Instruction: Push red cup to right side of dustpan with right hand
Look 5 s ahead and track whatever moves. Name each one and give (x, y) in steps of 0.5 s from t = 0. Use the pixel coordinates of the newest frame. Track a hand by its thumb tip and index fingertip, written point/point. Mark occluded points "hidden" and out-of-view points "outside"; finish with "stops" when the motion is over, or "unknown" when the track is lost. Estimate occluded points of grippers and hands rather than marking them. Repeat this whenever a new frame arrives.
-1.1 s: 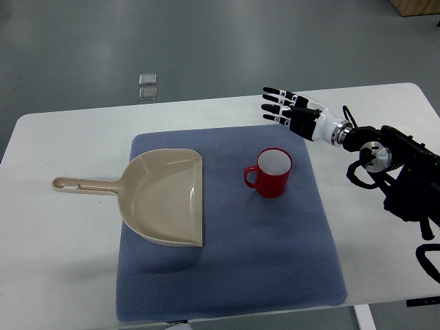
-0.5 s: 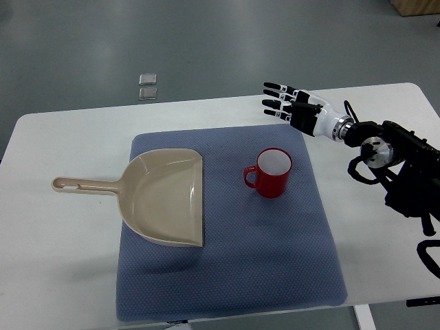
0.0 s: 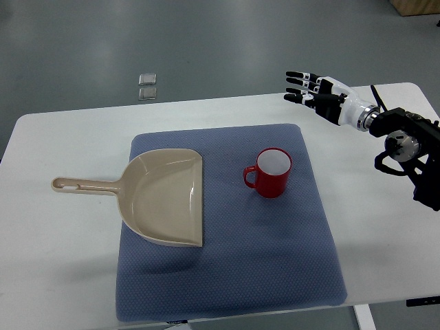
red cup: (271, 173) (271, 173) (271, 173) (271, 173) (271, 173) (271, 173) (271, 173) (271, 173) (270, 173) (266, 175) (261, 178)
right robot hand: (284, 97)/(286, 73) (307, 98)/(309, 65) (313, 111)/(310, 72) (311, 142)/(297, 105) (307, 161)/(290, 124) (296, 170)/(282, 133) (289, 179)/(276, 143) (277, 182)/(265, 146) (266, 186)/(254, 149) (257, 188)/(247, 152) (250, 191)/(241, 154)

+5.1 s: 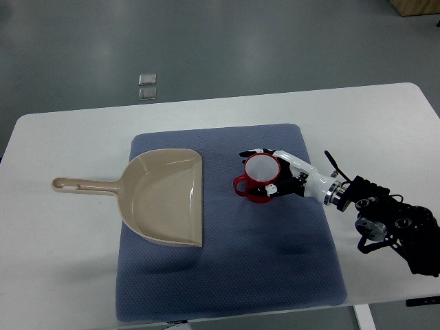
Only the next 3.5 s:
red cup: (260, 178) (248, 184) (235, 190) (227, 194) (223, 198) (220, 199) (223, 198) (223, 198)
right robot hand: (248, 191)/(239, 154) (236, 198)/(227, 160) (226, 201)/(215, 162) (218, 204)/(207, 165) (214, 210)/(202, 169) (212, 208)/(199, 167) (234, 182)/(221, 141) (274, 131)/(269, 94)

